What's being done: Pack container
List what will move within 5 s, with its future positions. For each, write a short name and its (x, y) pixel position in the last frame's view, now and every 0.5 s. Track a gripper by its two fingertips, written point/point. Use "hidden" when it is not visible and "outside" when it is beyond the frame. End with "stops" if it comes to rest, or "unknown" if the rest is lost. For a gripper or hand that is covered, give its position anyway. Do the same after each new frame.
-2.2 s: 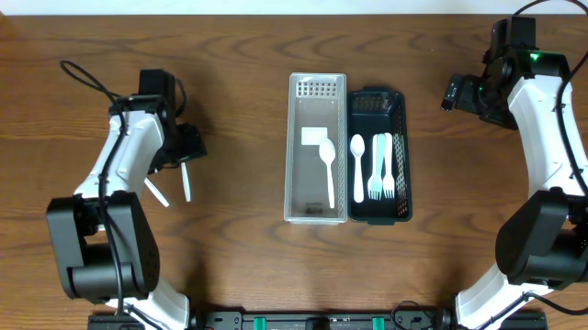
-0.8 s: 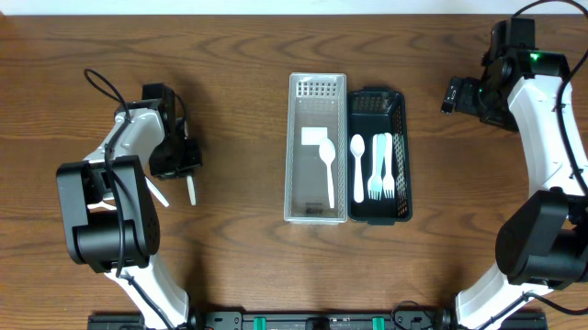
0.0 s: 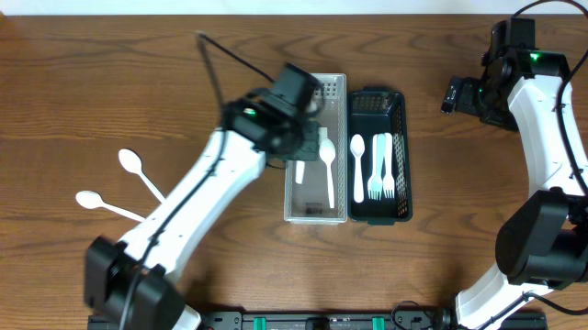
white plastic spoon: (302, 148) (308, 171) stops
white plastic spoon: (143, 177) (143, 177) (143, 177) (143, 177) (143, 177) (145, 177) (148, 176) (151, 175) (182, 156) (300, 162) (308, 163)
robot's left gripper: (302, 144)/(303, 144) (302, 157)/(318, 160) (208, 115)/(245, 112) (99, 165)/(129, 136) (123, 187)/(150, 162) (137, 185)/(162, 165) (148, 179)/(157, 172) (153, 177)/(154, 177) (179, 153)/(180, 152) (299, 154)/(300, 154) (305, 153)/(313, 154)

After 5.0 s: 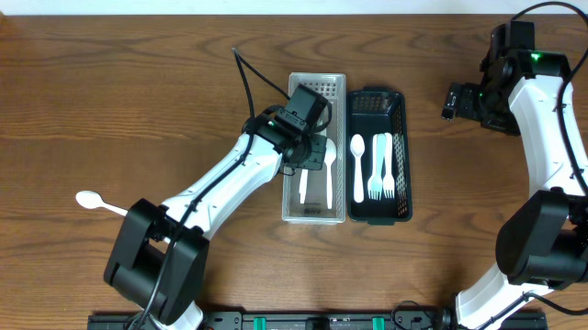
white plastic spoon: (308, 163) (308, 176) (308, 179) stops
white plastic spoon: (110, 206) (110, 206) (110, 206) (110, 206) (111, 205) (112, 203) (129, 190) (186, 155) (287, 141) (309, 158) (312, 161)
robot's left gripper: (305, 153)/(313, 154) (252, 127)/(273, 129) (78, 181)/(95, 158) (92, 213)/(103, 191) (104, 214)/(116, 195) (112, 204)/(116, 198) (120, 205)/(120, 204) (190, 133)/(191, 132) (297, 131)/(298, 132) (306, 147)/(316, 150) (238, 95)/(285, 101)
robot's right gripper: (450, 114)/(497, 126) (450, 114)/(497, 126) (450, 114)/(497, 126) (450, 115)/(497, 126) (450, 116)/(497, 127) (450, 116)/(497, 127) (450, 116)/(497, 126) (450, 112)/(497, 123) (450, 112)/(497, 122) (450, 112)/(498, 122) (440, 75)/(487, 82)

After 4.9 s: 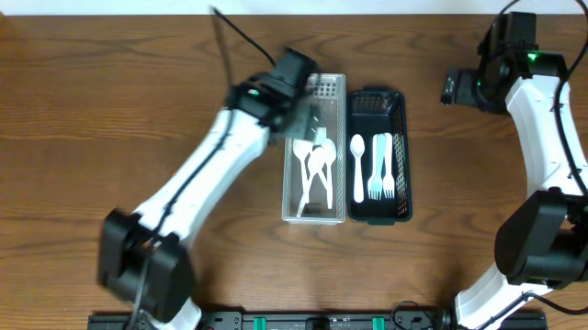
robot's left gripper: (260, 111)/(304, 121) (147, 68)/(195, 59) (99, 73)/(156, 62) (112, 169)/(166, 156) (116, 190)/(168, 176) (116, 190)/(168, 176) (116, 190)/(168, 176) (116, 190)/(168, 176) (116, 190)/(168, 176) (116, 190)/(168, 176) (113, 197)/(167, 183)
robot's right gripper: (447, 92)/(494, 100) (416, 11)/(465, 12) (457, 25)/(515, 27) (448, 131)/(506, 130) (434, 151)/(487, 151) (422, 195)/(469, 194) (430, 211)/(480, 210) (447, 172)/(505, 174) (432, 183)/(485, 182) stops

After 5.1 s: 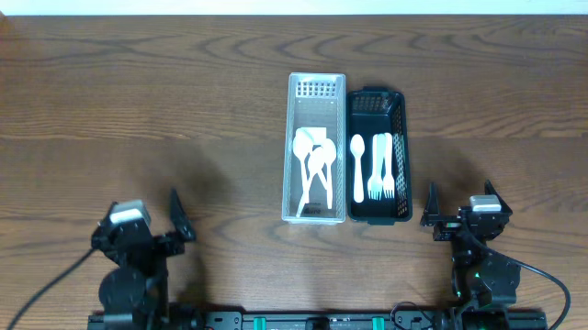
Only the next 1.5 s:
robot's left gripper: (118, 203)/(173, 192) (148, 186)/(200, 186) (155, 188)/(204, 187) (155, 188)/(204, 187)

